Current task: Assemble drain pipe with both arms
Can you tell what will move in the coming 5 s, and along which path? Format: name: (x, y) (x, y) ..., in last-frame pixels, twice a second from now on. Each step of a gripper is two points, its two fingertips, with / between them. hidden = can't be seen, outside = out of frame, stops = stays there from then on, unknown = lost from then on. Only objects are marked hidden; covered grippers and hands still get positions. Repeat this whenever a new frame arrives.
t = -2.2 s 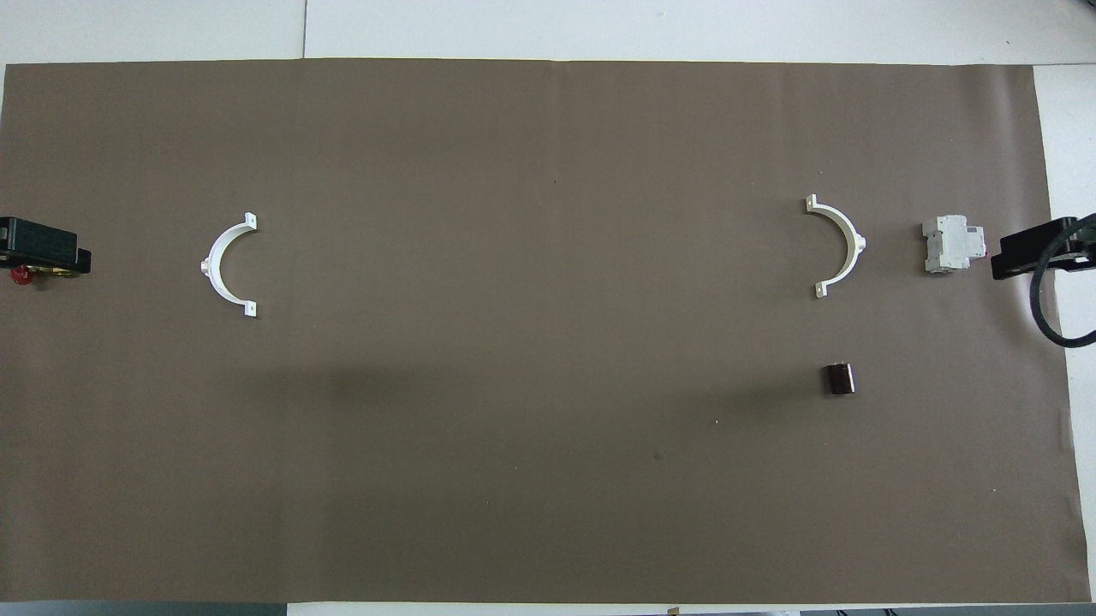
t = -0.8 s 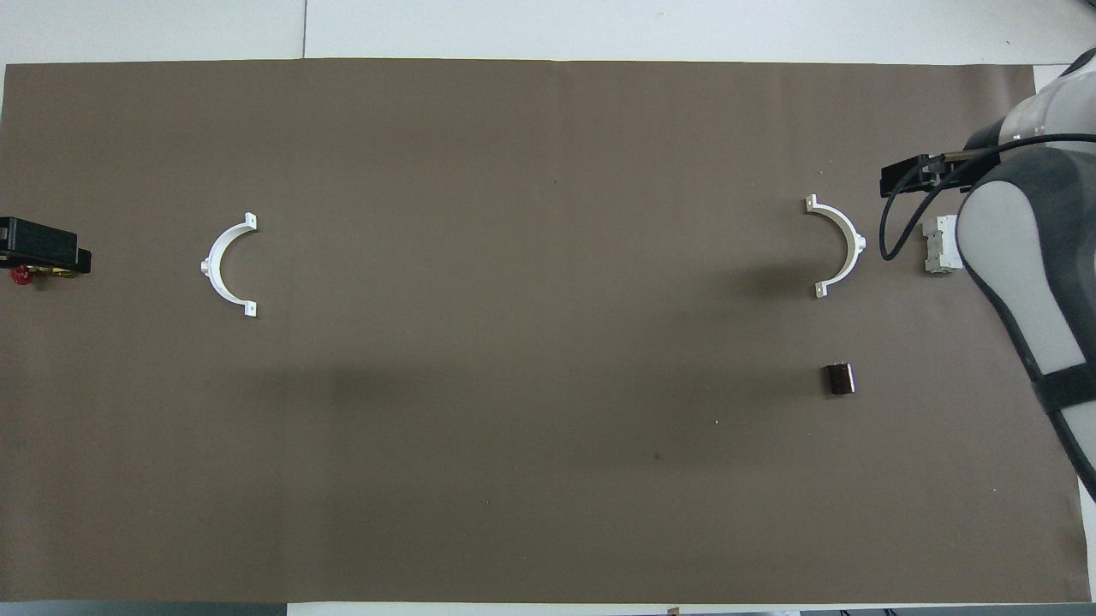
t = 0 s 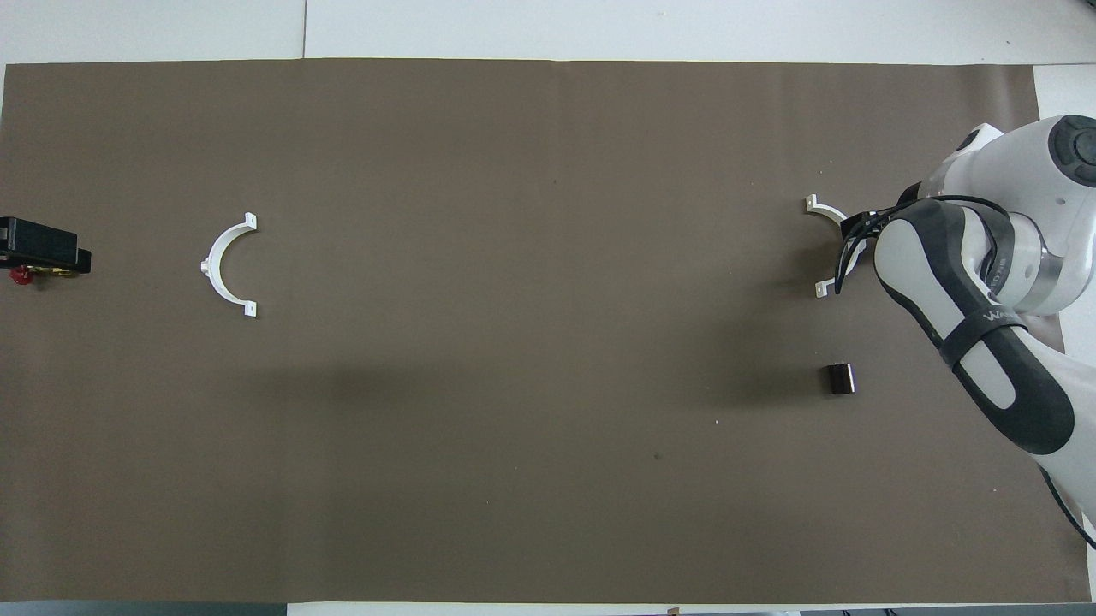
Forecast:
white half-ring pipe clamp: (230, 265) (230, 265) (230, 265) (230, 265) (229, 264) (226, 262) (216, 258) (202, 256) (217, 256) (259, 255) (329, 248)
white half-ring pipe clamp: (837, 245) (837, 245) (837, 245) (836, 245) (812, 228) (700, 219) (560, 244) (524, 258) (531, 258) (526, 260) (522, 264)
robot's left gripper: (78, 261)/outside (80, 261)/outside (103, 247)/(17, 252) (190, 261)/(122, 266) (226, 262)/(168, 267) (210, 260)/(196, 261) (204, 258)/(191, 259) (180, 256)/(165, 258) (186, 258)/(171, 259) (244, 254)/(230, 255) (307, 249)/(293, 250)
robot's right gripper: (899, 227)/(846, 234) (880, 232)/(838, 237) (873, 237)/(837, 243) (863, 243)/(840, 246) (854, 230)/(841, 232) (723, 205)/(708, 206) (542, 253)/(528, 253) (551, 253)/(537, 254) (550, 255)/(537, 256) (545, 260)/(532, 260) (563, 248)/(510, 249)

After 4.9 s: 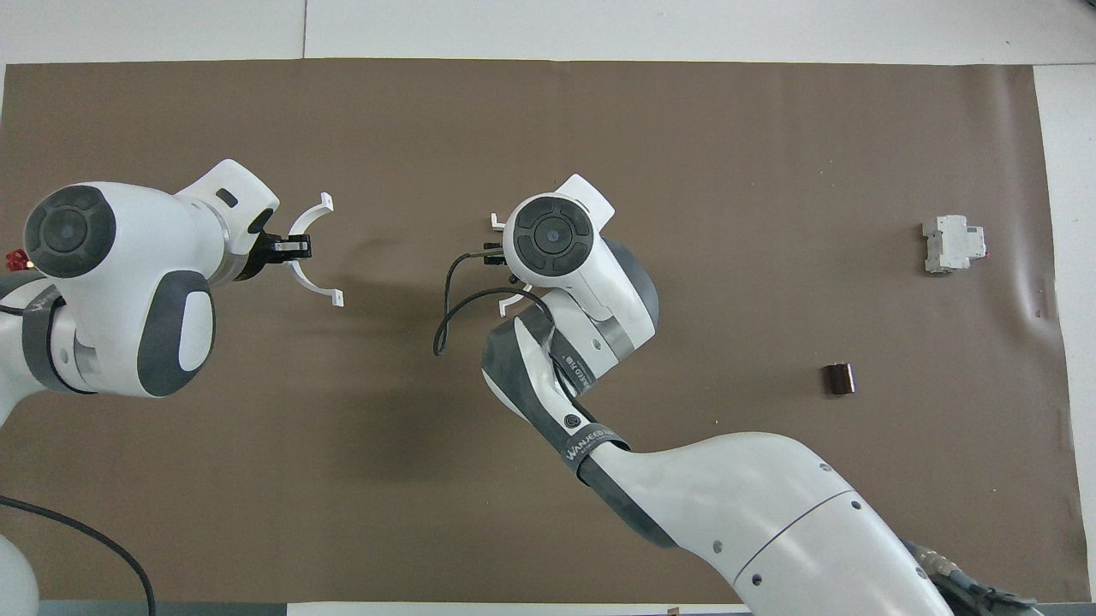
white half-ring pipe clamp: (312, 250) (394, 241) (457, 245) (471, 258) (478, 267) stops
robot's left gripper: (293, 250)/(279, 251) (378, 242)/(364, 243) (440, 243)/(427, 244) (456, 258)/(444, 258) (463, 264)/(450, 265) (473, 263)/(434, 263) (434, 232)/(372, 239) (289, 222)/(218, 226) (183, 221)/(108, 230) (107, 211)/(20, 223) (91, 241)/(2, 253)
robot's right gripper: (557, 255)/(515, 256) (667, 202)/(599, 200) (903, 201)/(815, 197) (1034, 251)/(938, 249) (1030, 285)/(936, 283) (1027, 281)/(934, 282) (1027, 280)/(934, 281) (1055, 276)/(963, 279) stops

